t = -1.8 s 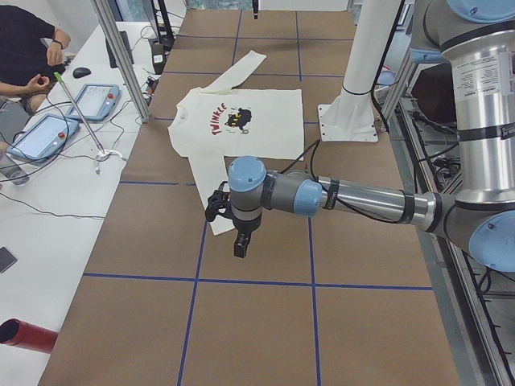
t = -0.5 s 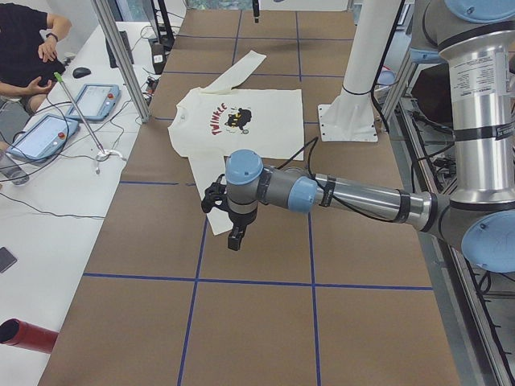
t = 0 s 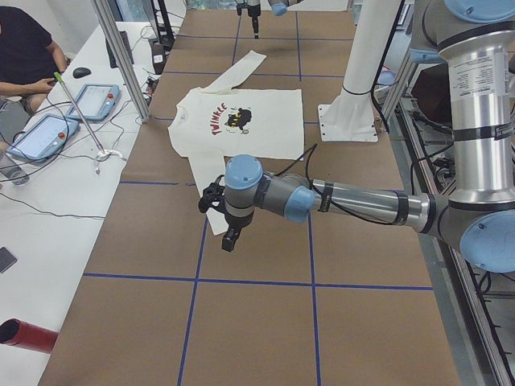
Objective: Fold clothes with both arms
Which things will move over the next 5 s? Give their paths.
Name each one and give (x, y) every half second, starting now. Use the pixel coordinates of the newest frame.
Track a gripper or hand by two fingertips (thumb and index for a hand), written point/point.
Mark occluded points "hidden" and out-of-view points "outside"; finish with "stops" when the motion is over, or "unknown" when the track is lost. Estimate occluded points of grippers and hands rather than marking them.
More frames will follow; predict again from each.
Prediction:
human hand on the left: (51, 79)/(55, 83) (51, 80)/(56, 83) (51, 80)/(56, 83) (33, 58)/(36, 58) (11, 30)/(10, 28) (12, 33)/(12, 31) (27, 55)/(29, 55) (42, 78)/(46, 79) (48, 86)/(53, 88) stops
human hand on the right: (59, 71)/(56, 76) (59, 71)/(56, 76) (59, 71)/(56, 76) (57, 50)/(55, 57) (54, 25)/(52, 34) outside outside outside outside outside outside
robot's left gripper: (231, 248)/(243, 224) (228, 246)/(241, 223) (228, 246)/(240, 223) (227, 246)/(240, 223) (227, 246)/(240, 222) (227, 245)/(240, 221) (227, 243)/(240, 220) (226, 243)/(240, 220) (227, 243)/(240, 220) (228, 241)/(241, 218) (235, 228)/(242, 205)
robot's right gripper: (258, 37)/(257, 31) (252, 48)/(252, 43) (252, 51)/(252, 46) (251, 53)/(252, 49) (252, 52)/(252, 51) (250, 50)/(250, 50) (237, 49)/(237, 49) (222, 70)/(222, 70) (218, 111)/(218, 111) (220, 126)/(221, 125) (218, 120)/(225, 117)

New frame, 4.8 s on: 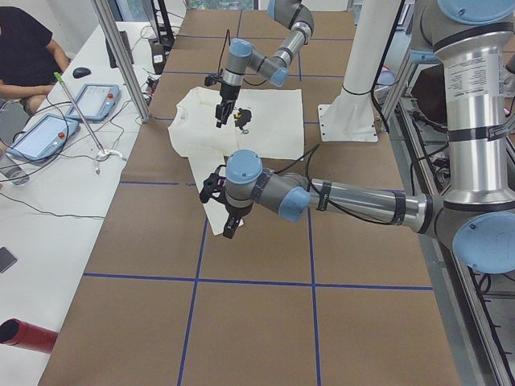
robot's left gripper: (230, 234)/(241, 211) (233, 228)/(238, 206) (214, 234)/(218, 214) (211, 236)/(215, 218) (215, 237)/(219, 222) (217, 232)/(218, 228) (223, 208)/(223, 208) (225, 140)/(225, 140) (220, 80)/(220, 80) (222, 75)/(222, 75) (226, 74)/(226, 74)
robot's right gripper: (219, 128)/(223, 125) (214, 98)/(224, 95) (221, 62)/(228, 60) (229, 48)/(234, 45) (231, 47)/(236, 44) (232, 45)/(237, 43) (233, 45)/(237, 42) (233, 44)/(237, 42) (234, 45)/(238, 42) (235, 43)/(239, 40) (236, 41)/(241, 39)

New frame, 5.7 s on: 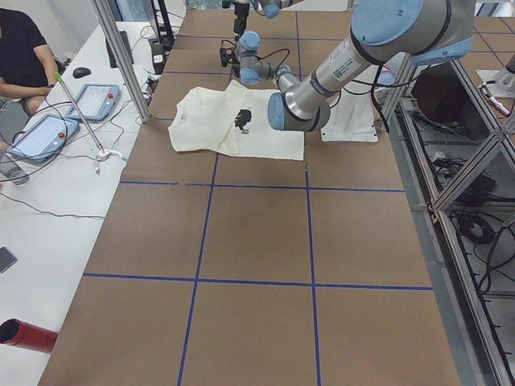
robot's left gripper: (235, 73)/(235, 69) (234, 72)/(233, 59) (239, 81)/(239, 68) (249, 96)/(250, 83) (251, 100)/(252, 87) (249, 100)/(251, 86) (250, 101)/(251, 87) (250, 101)/(251, 88) (250, 104)/(251, 91) (266, 130)/(264, 119) (288, 148)/(284, 138)
robot's right gripper: (237, 41)/(242, 38) (239, 42)/(244, 39) (253, 57)/(260, 55) (276, 77)/(283, 74) (291, 85)/(299, 82) (295, 88)/(303, 84) (296, 90)/(303, 86) (297, 91)/(301, 89) (299, 90)/(299, 90) (299, 87)/(299, 87) (298, 85)/(298, 84)

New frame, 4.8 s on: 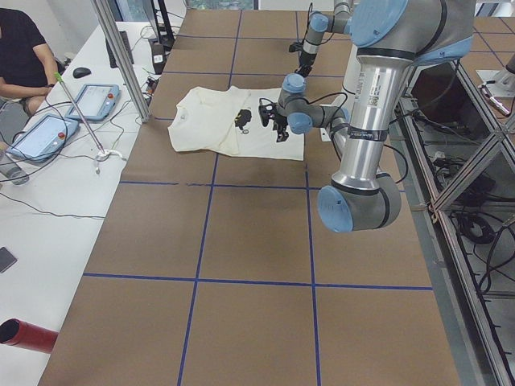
human hand on the left: (47, 87)/(51, 89) (47, 87)/(51, 89) (47, 87)/(51, 89) (47, 87)/(51, 89) (34, 67)/(36, 67) (15, 39)/(16, 37) (6, 25)/(6, 21) (25, 51)/(27, 51) (44, 78)/(49, 80) (48, 84)/(53, 86) (24, 72)/(28, 76)
human hand on the right: (51, 82)/(49, 88) (51, 82)/(49, 88) (51, 82)/(49, 88) (51, 82)/(49, 88) (53, 80)/(51, 85) (56, 76)/(54, 82) (58, 74)/(56, 80) (58, 74)/(56, 80) (58, 74)/(56, 80) (58, 74)/(56, 80) (51, 56)/(46, 53)
robot's left gripper: (281, 143)/(277, 132) (292, 152)/(288, 143) (301, 157)/(297, 149) (306, 158)/(303, 151) (307, 159)/(304, 152) (305, 161)/(302, 154) (302, 162)/(299, 156) (302, 159)/(300, 155) (302, 144)/(302, 143) (308, 129)/(308, 128) (308, 122)/(308, 122)
robot's right gripper: (298, 85)/(299, 85) (297, 84)/(297, 84) (297, 83)/(297, 83) (296, 83)/(297, 83) (296, 83)/(296, 83) (295, 83)/(295, 82) (295, 82)/(295, 82) (294, 82)/(294, 82) (294, 81)/(294, 81) (300, 74)/(300, 74) (298, 70)/(298, 70)

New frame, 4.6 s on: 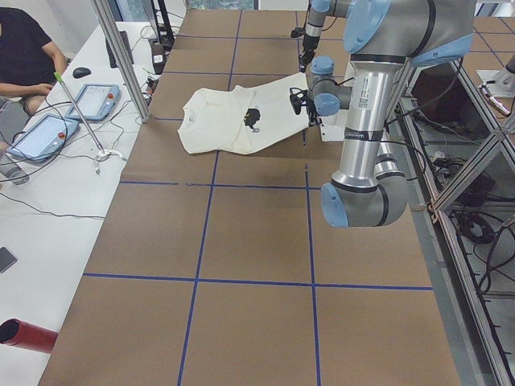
cream long-sleeve shirt: (245, 117) (239, 117) (232, 118) (224, 119) (220, 120) stops
human hand on the left: (48, 84)/(53, 86) (14, 67)/(17, 71) (5, 60)/(10, 66) (9, 59)/(20, 67) (12, 59)/(22, 67) (15, 60)/(21, 68) (18, 61)/(19, 68) (36, 76)/(39, 79) (48, 81)/(54, 84) (44, 75)/(51, 80) (19, 94)/(23, 97)
human hand on the right: (58, 74)/(56, 80) (47, 48)/(42, 41) (42, 40)/(39, 36) (40, 43)/(42, 51) (42, 43)/(46, 52) (45, 40)/(51, 49) (48, 38)/(56, 46) outside outside outside outside
robot's left gripper: (310, 127)/(310, 126) (300, 121)/(300, 120) (257, 124)/(257, 124) (230, 130)/(230, 130) (211, 138)/(211, 138) (204, 142)/(204, 141) (201, 143)/(201, 142) (198, 145)/(198, 143) (202, 144)/(201, 136) stops
robot's right gripper: (302, 73)/(302, 73) (292, 70)/(292, 70) (256, 75)/(256, 74) (224, 73)/(224, 73) (207, 78)/(207, 78) (204, 80)/(205, 80) (205, 80)/(205, 80) (204, 81)/(205, 80) (205, 80)/(210, 77) (230, 82)/(238, 79) (242, 86)/(250, 82)

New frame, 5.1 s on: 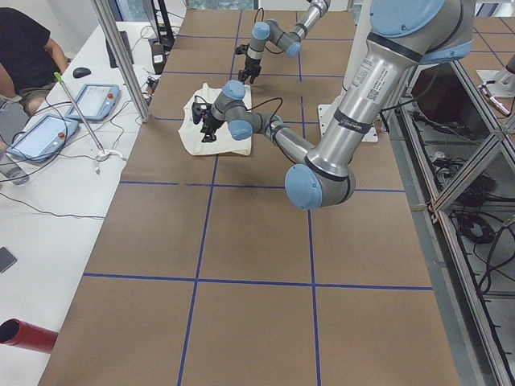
cream long-sleeve shirt: (216, 121) (216, 121) (221, 118) (229, 113) (241, 107) (261, 100) (273, 97) (279, 96) (279, 96) (279, 96) (275, 99)
human hand on the left: (16, 96)/(20, 99) (16, 96)/(20, 99) (24, 91)/(29, 94) (37, 83)/(44, 87) (35, 75)/(42, 81) (17, 77)/(23, 86) (37, 84)/(41, 91) (48, 88)/(51, 93) stops
robot's left gripper: (204, 142)/(203, 133) (204, 143)/(203, 134) (204, 143)/(203, 135) (205, 144)/(204, 135) (212, 134)/(211, 125) (235, 117)/(233, 107) (261, 115)/(257, 106) (274, 127)/(269, 118) (282, 129)/(277, 121) (279, 128)/(275, 120) (276, 128)/(273, 124)
robot's right gripper: (242, 86)/(251, 83) (243, 88)/(250, 85) (245, 88)/(246, 87) (249, 83)/(249, 83) (282, 75)/(282, 75) (320, 74)/(321, 74) (320, 73)/(323, 68) (286, 67)/(294, 62) (273, 68)/(280, 63) stops

